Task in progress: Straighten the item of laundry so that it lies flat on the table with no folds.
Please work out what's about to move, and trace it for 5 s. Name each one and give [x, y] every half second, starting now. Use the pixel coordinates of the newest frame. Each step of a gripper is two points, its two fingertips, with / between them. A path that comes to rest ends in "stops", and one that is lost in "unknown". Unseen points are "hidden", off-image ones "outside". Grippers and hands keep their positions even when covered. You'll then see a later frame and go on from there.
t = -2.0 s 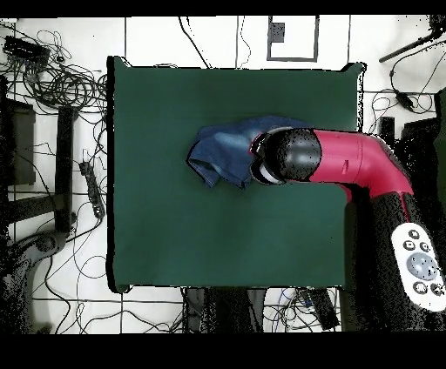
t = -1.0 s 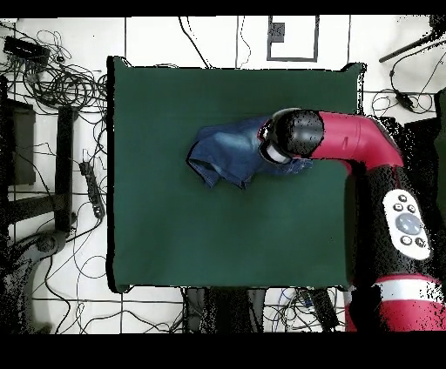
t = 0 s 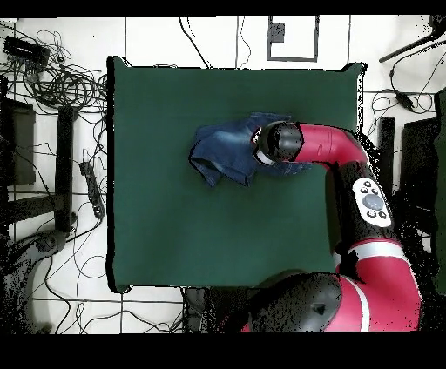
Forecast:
gripper: [260, 141]/[271, 148] [262, 137]/[273, 144] [269, 129]/[280, 136] [267, 129]/[278, 137] [265, 130]/[276, 137] [268, 133]/[280, 141] [277, 127]/[289, 136] [271, 130]/[282, 138] [266, 136]/[276, 144] [266, 136]/[276, 143] [272, 137]/[272, 137]

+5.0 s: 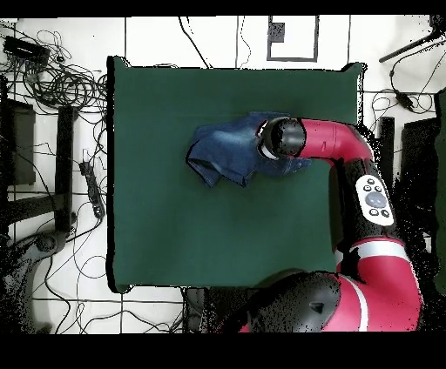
blue denim jeans: [248, 147] [249, 146] [256, 145] [278, 144] [290, 145] stops
gripper: [272, 137]/[272, 137] [272, 137]/[272, 137] [283, 135]/[283, 135] [318, 134]/[318, 134] [339, 140]/[339, 140] [336, 138]/[347, 146] [331, 135]/[343, 143] [301, 130]/[313, 138] [291, 129]/[304, 138] [292, 140]/[304, 149] [282, 153]/[293, 162]

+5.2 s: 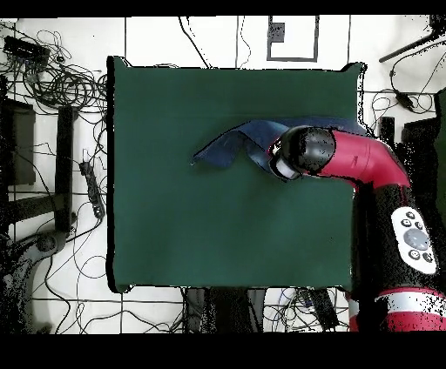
blue denim jeans: [292, 146] [292, 146] [292, 146] [292, 145] [292, 143] [291, 139] [292, 138] [293, 138] [292, 138] [291, 138] [288, 138]
gripper: [278, 156]/[289, 166] [266, 166]/[276, 175] [259, 175]/[269, 183] [260, 176]/[270, 183] [273, 170]/[284, 177] [284, 156]/[295, 165] [297, 142]/[307, 151] [304, 143]/[304, 143] [302, 145]/[302, 145] [289, 159]/[289, 159] [282, 157]/[282, 157]

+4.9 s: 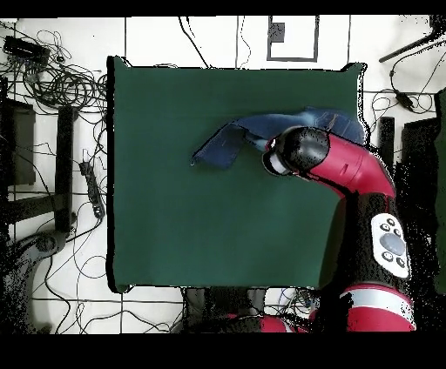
blue denim jeans: [289, 138] [283, 140] [269, 148] [253, 160] [237, 172] [227, 181] [224, 184] [229, 178] [231, 175] stops
gripper: [283, 158]/[283, 158] [279, 155]/[279, 155] [262, 171]/[262, 171] [249, 182]/[249, 182] [233, 193]/[233, 193] [221, 204]/[221, 204] [219, 204]/[219, 204] [236, 191]/[236, 191] [247, 166]/[256, 179] [253, 167]/[261, 181] [288, 157]/[297, 169]

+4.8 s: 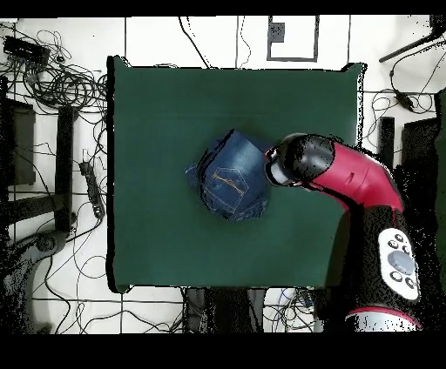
gripper: [277, 164]/[285, 176] [309, 142]/[318, 153] [302, 147]/[311, 157] [276, 160]/[284, 171] [270, 138]/[278, 149] [272, 117]/[279, 128] [250, 139]/[257, 150] [245, 144]/[251, 155] [249, 150]/[249, 150] [250, 149]/[250, 149] [260, 140]/[260, 140]

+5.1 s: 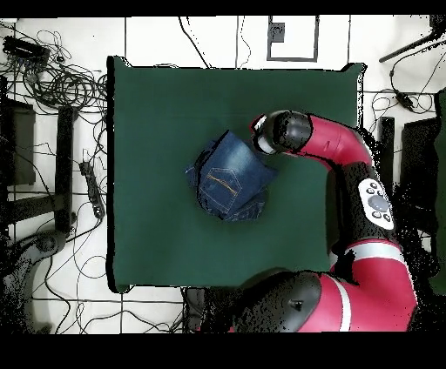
gripper: [264, 134]/[264, 134] [272, 123]/[272, 123] [264, 127]/[273, 138] [261, 123]/[270, 135] [258, 132]/[265, 143] [249, 149]/[257, 160] [249, 142]/[257, 153] [259, 114]/[265, 120] [268, 120]/[268, 120] [266, 116]/[275, 126] [261, 117]/[270, 128]

